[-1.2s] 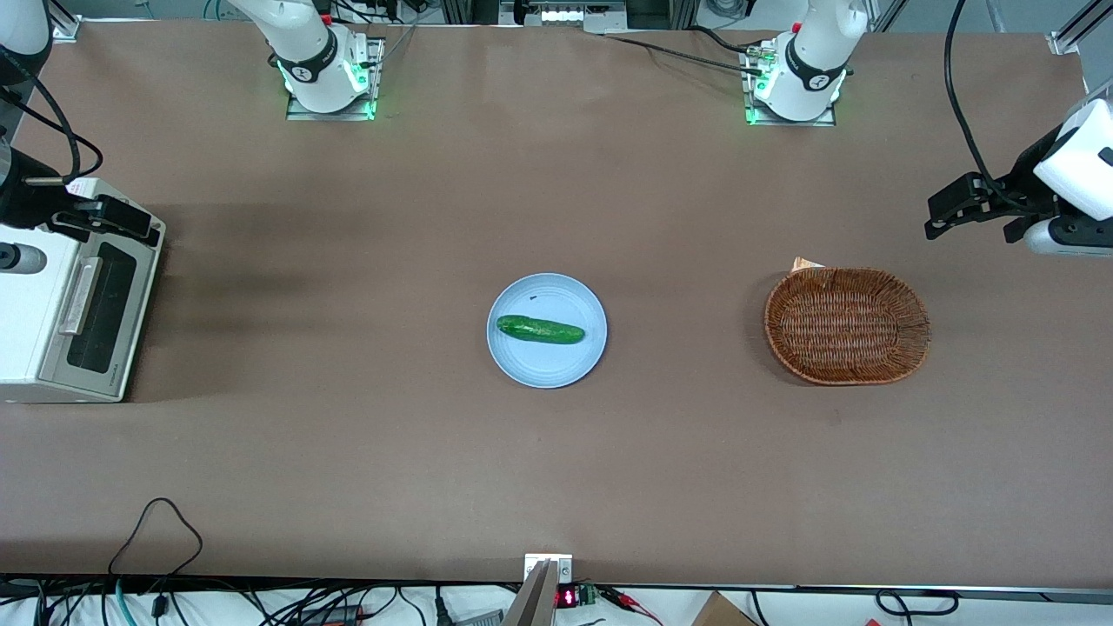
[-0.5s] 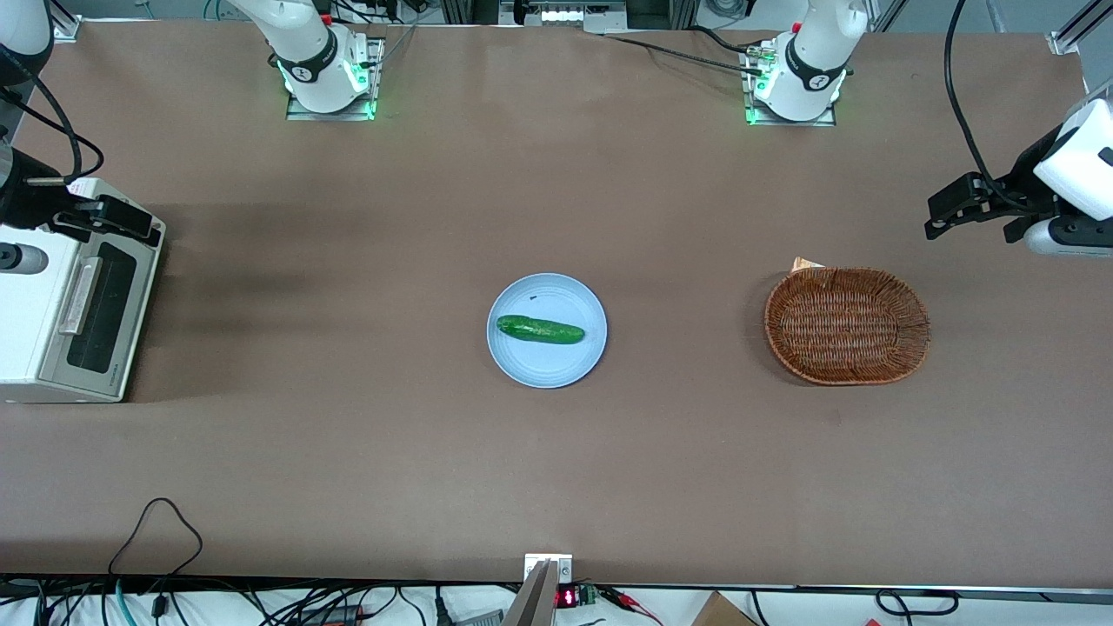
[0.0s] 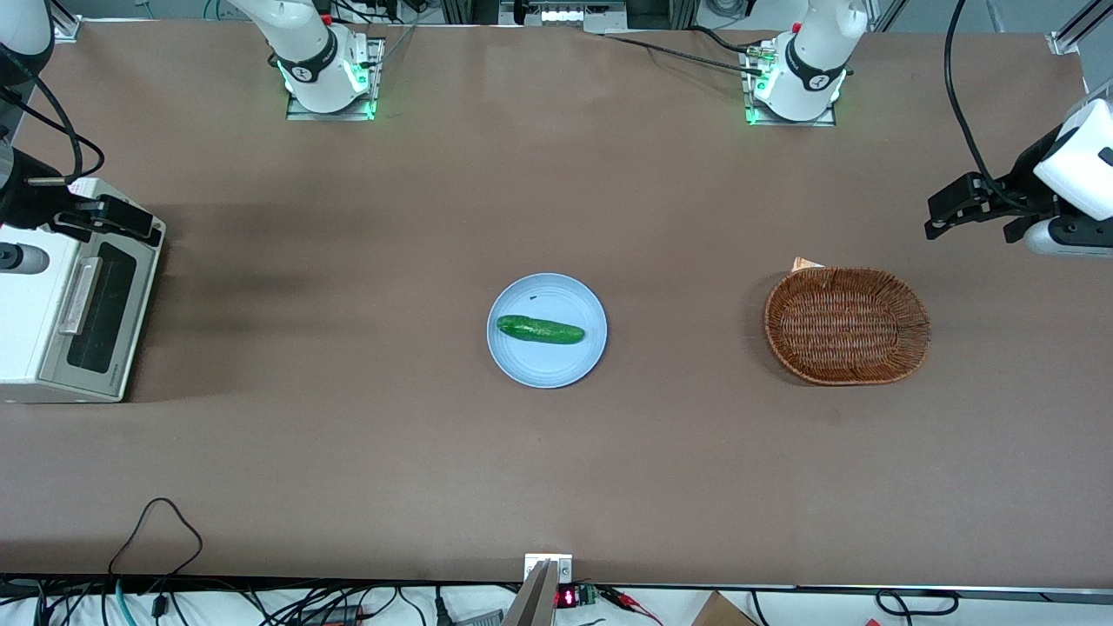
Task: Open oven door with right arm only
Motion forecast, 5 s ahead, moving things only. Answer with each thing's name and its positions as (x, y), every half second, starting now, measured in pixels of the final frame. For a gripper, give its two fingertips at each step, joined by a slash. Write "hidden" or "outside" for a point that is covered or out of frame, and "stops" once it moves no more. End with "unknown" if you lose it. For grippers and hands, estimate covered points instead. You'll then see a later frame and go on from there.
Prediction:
left gripper: (158, 243)/(162, 231) (163, 247)/(165, 235) (158, 245)/(162, 235) (145, 241)/(148, 231) (100, 243)/(104, 232) (63, 274)/(68, 264) (66, 294)/(72, 286) (73, 296)/(83, 291) stops

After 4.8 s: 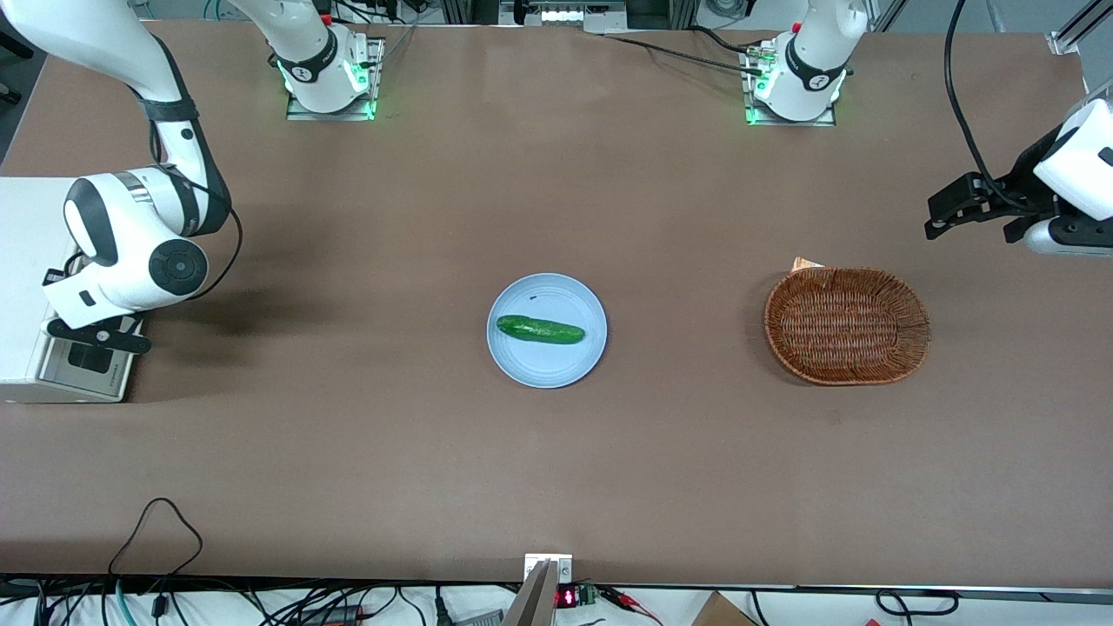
oven door with glass window: (101, 311) (109, 311) (135, 314) (156, 319) (170, 321) stops
left gripper: (73, 296)/(83, 294) (92, 296)/(103, 294) (145, 302)/(155, 301) (187, 310)/(198, 312) (214, 320)/(223, 323) (223, 325)/(231, 328) (227, 328)/(236, 332) (215, 299)/(222, 297) (202, 266)/(207, 259) (190, 236)/(194, 224) (197, 234)/(200, 222)

